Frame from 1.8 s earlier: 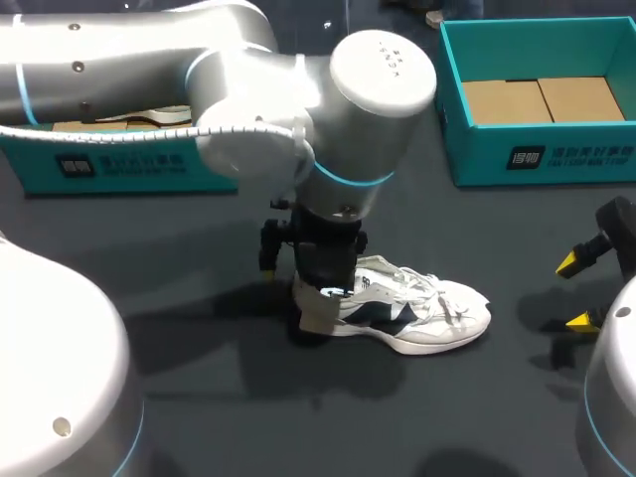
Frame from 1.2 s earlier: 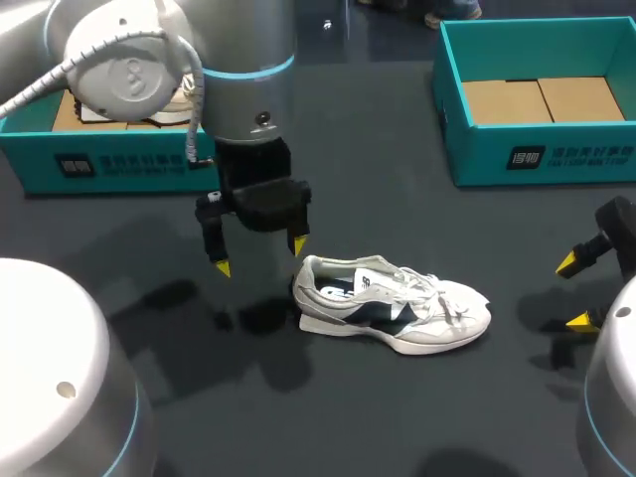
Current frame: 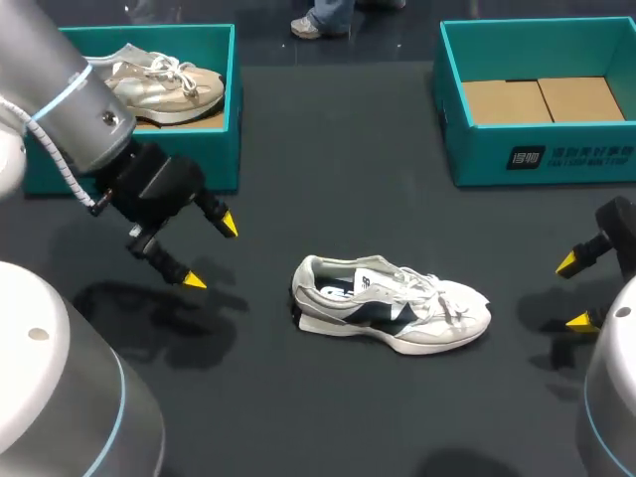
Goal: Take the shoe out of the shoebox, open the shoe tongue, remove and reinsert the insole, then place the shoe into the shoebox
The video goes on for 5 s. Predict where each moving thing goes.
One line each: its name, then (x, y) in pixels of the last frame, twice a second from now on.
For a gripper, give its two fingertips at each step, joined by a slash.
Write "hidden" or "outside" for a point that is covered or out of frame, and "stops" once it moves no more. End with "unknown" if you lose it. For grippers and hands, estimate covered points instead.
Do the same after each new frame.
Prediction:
robot's left gripper: (231, 240)/(203, 286) (219, 256)/(202, 304) (214, 261)/(202, 310) (214, 266)/(205, 312) (214, 267)/(206, 312) (233, 267)/(226, 312) (263, 270)/(254, 315) (287, 270)/(277, 315) (302, 271)/(293, 315) (320, 274)/(310, 319) (333, 279)/(325, 323)

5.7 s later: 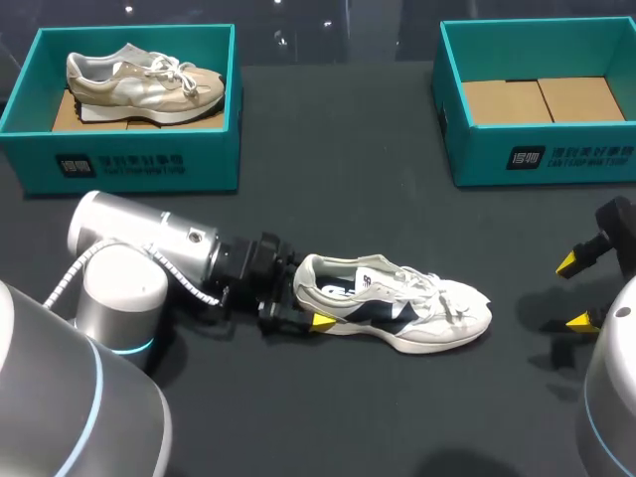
robot's right gripper: (570, 327)/(560, 280) (570, 327)/(560, 280) (570, 327)/(560, 280) (566, 318)/(560, 273) (495, 282)/(520, 249) (465, 275)/(517, 254) (402, 281)/(468, 277) (376, 287)/(443, 279) (352, 281)/(414, 271) (350, 279)/(406, 265) (347, 278)/(401, 264)

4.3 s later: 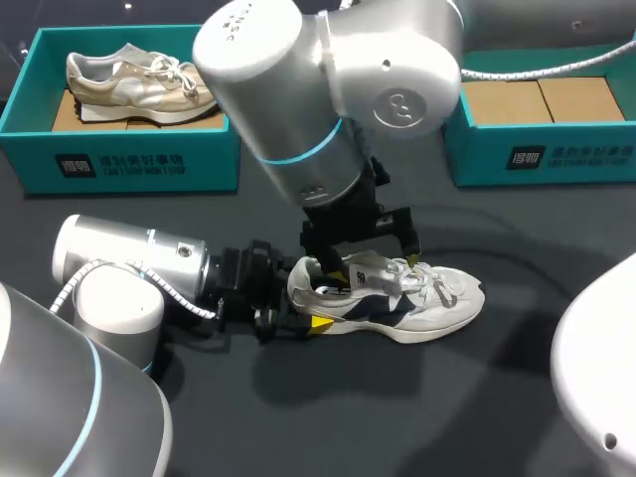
robot's right gripper: (348, 277)/(407, 265) (350, 279)/(404, 264) (345, 283)/(397, 268) (348, 286)/(398, 270) (362, 288)/(412, 272) (390, 282)/(416, 274) (408, 276)/(409, 275) (423, 275)/(425, 275) (452, 282)/(453, 282) (463, 288)/(493, 281) (452, 285)/(508, 270)

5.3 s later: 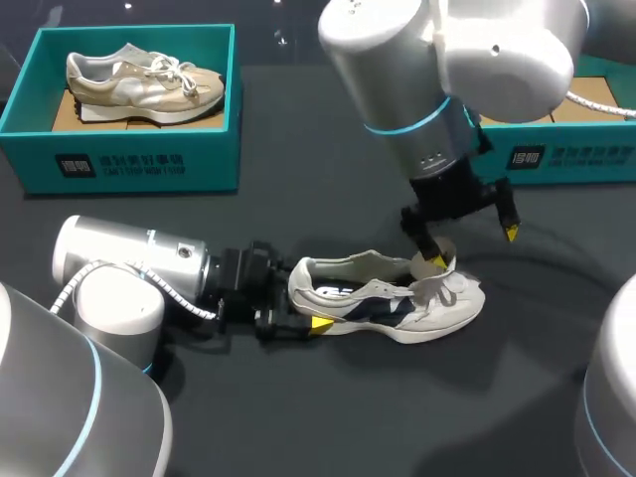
robot's right gripper: (447, 264)/(504, 242) (403, 254)/(444, 217) (375, 264)/(379, 254) (369, 270)/(369, 270) (345, 275)/(345, 275) (336, 280)/(336, 280) (332, 291)/(332, 291) (338, 293)/(338, 293) (359, 294)/(359, 294) (365, 302)/(368, 284) (367, 310)/(369, 292)

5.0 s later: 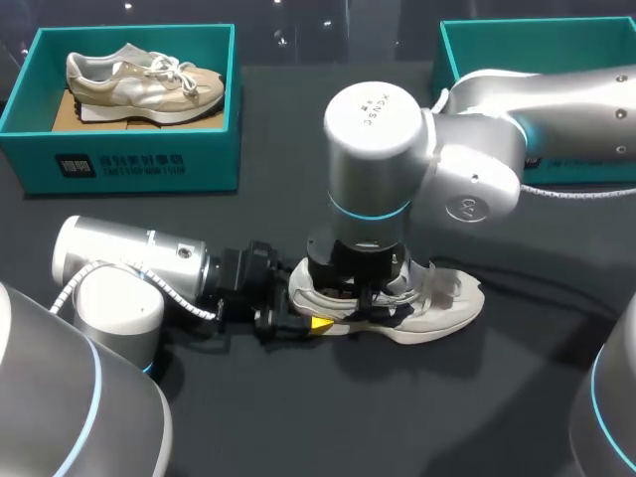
robot's right gripper: (367, 310)/(369, 292) (368, 314)/(369, 305) (373, 300)/(373, 299) (382, 290)/(382, 290) (370, 292)/(370, 289) (367, 301)/(370, 283) (367, 311)/(368, 300) (365, 313)/(366, 305) (369, 297)/(369, 297) (373, 289)/(373, 289) (364, 294)/(365, 285)

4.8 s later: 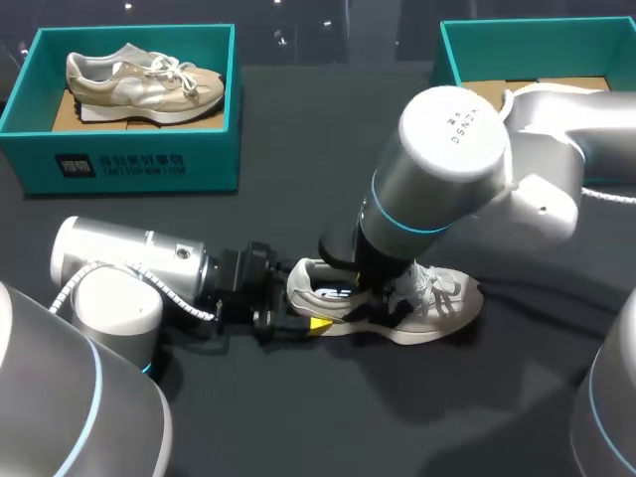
black insole with white logo: (388, 302) (388, 302) (388, 302) (388, 302) (388, 300) (389, 294) (381, 287) (366, 282) (347, 280) (343, 277) (342, 276)
robot's right gripper: (362, 287)/(362, 287) (366, 300)/(368, 282) (367, 307)/(368, 290) (369, 312)/(369, 309) (370, 307)/(370, 305) (380, 290)/(380, 288) (378, 277)/(378, 275) (362, 270)/(362, 268) (344, 272)/(343, 271) (334, 278)/(331, 263) (338, 269)/(335, 250)

